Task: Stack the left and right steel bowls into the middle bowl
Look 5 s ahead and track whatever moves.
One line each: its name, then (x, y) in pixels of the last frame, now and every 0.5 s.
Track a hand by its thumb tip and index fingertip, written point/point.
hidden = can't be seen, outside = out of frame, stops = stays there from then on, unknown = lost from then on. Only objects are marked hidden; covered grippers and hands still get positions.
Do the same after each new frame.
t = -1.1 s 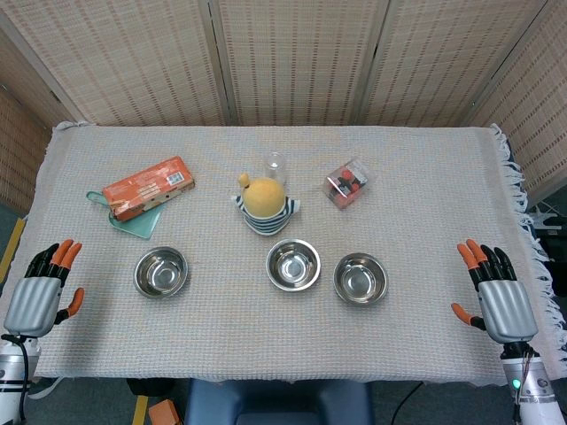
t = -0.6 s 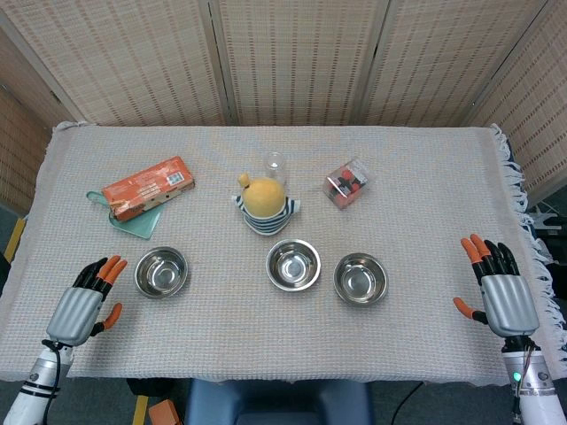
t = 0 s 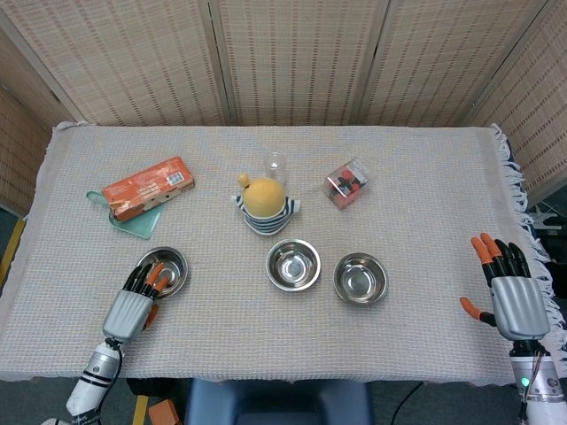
steel bowl: (162, 272) (175, 271) (202, 255) (258, 256) (292, 263) stops
steel bowl: (361, 279) (361, 279) (361, 279) (361, 279) (361, 279) (361, 279) (361, 279) (361, 279) (361, 276) (350, 263) (307, 254)
left robot hand: (157, 305)/(167, 279) (166, 296)/(170, 259) (190, 281)/(195, 242) (243, 279)/(255, 242) (273, 282)/(291, 250) (265, 282)/(288, 252) (212, 281)/(231, 247) (131, 275)/(137, 234) (107, 272)/(111, 231) (104, 270)/(106, 229) (100, 268)/(101, 227)
right robot hand: (462, 298)/(472, 238) (463, 299)/(475, 239) (468, 296)/(482, 236) (479, 294)/(500, 233) (522, 298)/(564, 235) (524, 299)/(557, 236) (476, 301)/(496, 239) (395, 307)/(388, 249) (370, 305)/(357, 254) (354, 293)/(341, 240) (319, 283)/(298, 232)

